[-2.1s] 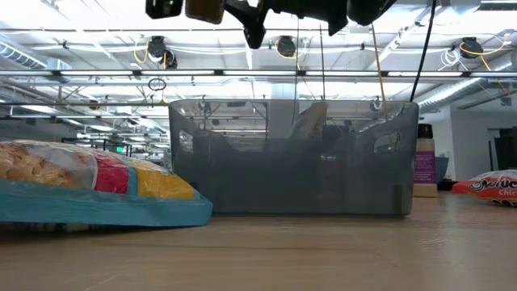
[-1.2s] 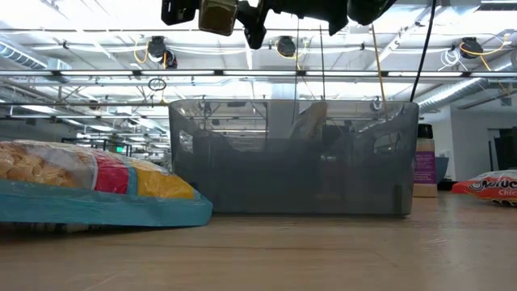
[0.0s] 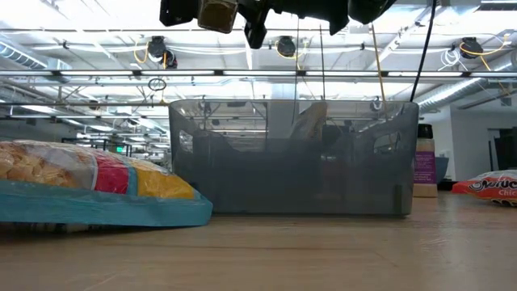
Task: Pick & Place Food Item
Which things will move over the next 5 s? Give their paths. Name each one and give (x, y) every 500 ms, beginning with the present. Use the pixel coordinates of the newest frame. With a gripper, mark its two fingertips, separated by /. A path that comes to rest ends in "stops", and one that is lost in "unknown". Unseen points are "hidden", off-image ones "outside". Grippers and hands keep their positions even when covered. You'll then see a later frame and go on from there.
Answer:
green-labelled spice jar: (220, 5) (220, 11) (239, 10) (257, 18) (260, 32) (262, 30) (249, 25) (244, 25) (241, 38) (233, 68) (237, 80)
robot's left gripper: (221, 26)/outside (216, 24)/outside (181, 13)/outside outside (146, 23)/outside (166, 28)/outside (175, 52)/(183, 16) (171, 43)/outside (160, 57)/(159, 2) (161, 61)/(162, 8) (164, 66)/(174, 22)
robot's right gripper: outside outside outside outside outside/(257, 17) outside/(264, 16) outside/(258, 13) outside/(251, 8) outside/(242, 24) (219, 11)/(229, 39) (223, 18)/(227, 41)

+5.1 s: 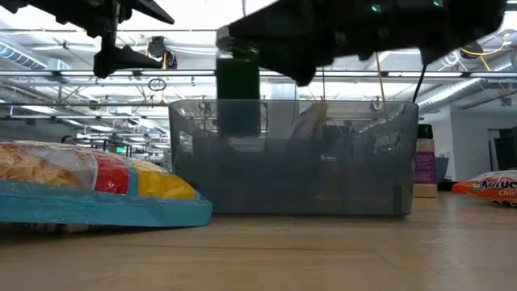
green-labelled spice jar: (238, 82) (241, 109) (221, 129) (221, 136) (220, 153) stops
robot's left gripper: (166, 64)/(176, 20) (180, 70)/(192, 29) (189, 65)/(199, 20) (189, 65)/(199, 20) (189, 65)/(199, 20) (189, 65)/(200, 20) (189, 65)/(199, 20) (187, 60)/(195, 14) (150, 19)/outside (108, 21)/outside outside
robot's right gripper: (232, 30)/(235, 52) (232, 70)/(235, 86) (215, 83)/(221, 96) (213, 90)/(220, 102) (212, 103)/(218, 114) (210, 100)/(219, 115) (211, 100)/(219, 115) (221, 81)/(227, 95) outside outside/(314, 2) outside/(280, 28)

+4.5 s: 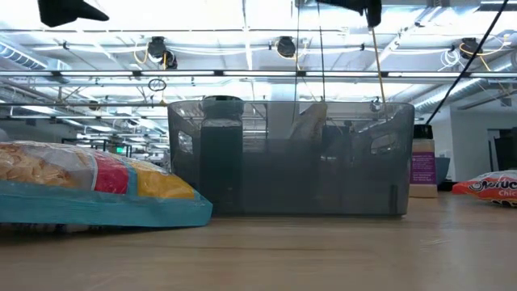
robot's left gripper: (110, 20)/outside (9, 72)/outside outside outside outside outside outside outside outside outside outside
robot's right gripper: outside outside/(283, 29) outside/(273, 26) outside/(265, 1) outside outside outside outside outside outside/(264, 1) outside/(264, 1)

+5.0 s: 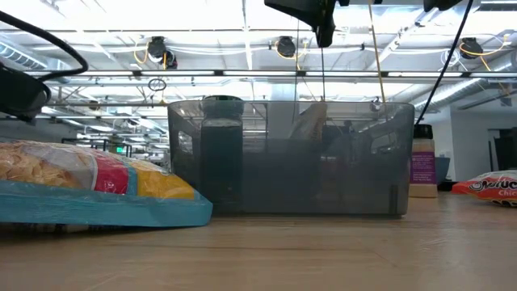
metal spoon with green handle: hidden hidden hidden hidden (4, 82) hidden hidden (202, 3) (212, 4) stops
robot's right gripper: outside/(264, 1) outside/(264, 1) outside outside outside outside outside outside outside/(231, 1) (233, 7)/(232, 12) (233, 9)/(233, 10)

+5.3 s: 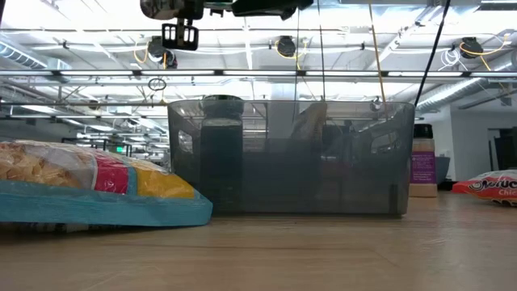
metal spoon with green handle: (210, 6) (215, 11) (234, 45) (249, 65) (266, 79) (259, 93) (250, 37) hidden hidden hidden hidden
robot's left gripper: (189, 7)/(189, 4) (201, 32)/(203, 10) outside outside outside (197, 18)/(198, 0) (217, 35)/(220, 20) outside outside outside outside
robot's right gripper: (233, 11)/(233, 12) (234, 13)/(234, 14) (247, 45)/(248, 47) (253, 61)/(253, 62) (267, 78)/(268, 79) (265, 100)/(266, 101) (251, 33)/(251, 35) outside outside outside outside

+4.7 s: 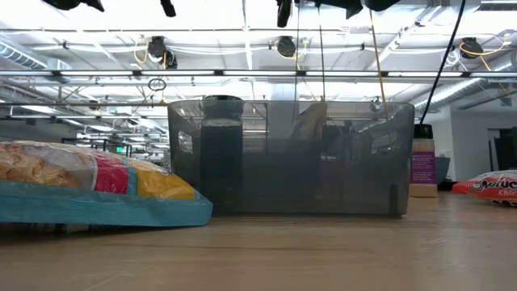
metal spoon with green handle: hidden hidden hidden hidden (243, 1) (260, 0) (265, 3) (265, 10) (266, 17) (267, 24) (272, 6)
robot's right gripper: outside outside outside outside outside outside/(250, 9) outside/(251, 11) outside/(253, 6) (253, 3)/(253, 4) (259, 19)/(259, 21) (266, 5)/(266, 6)

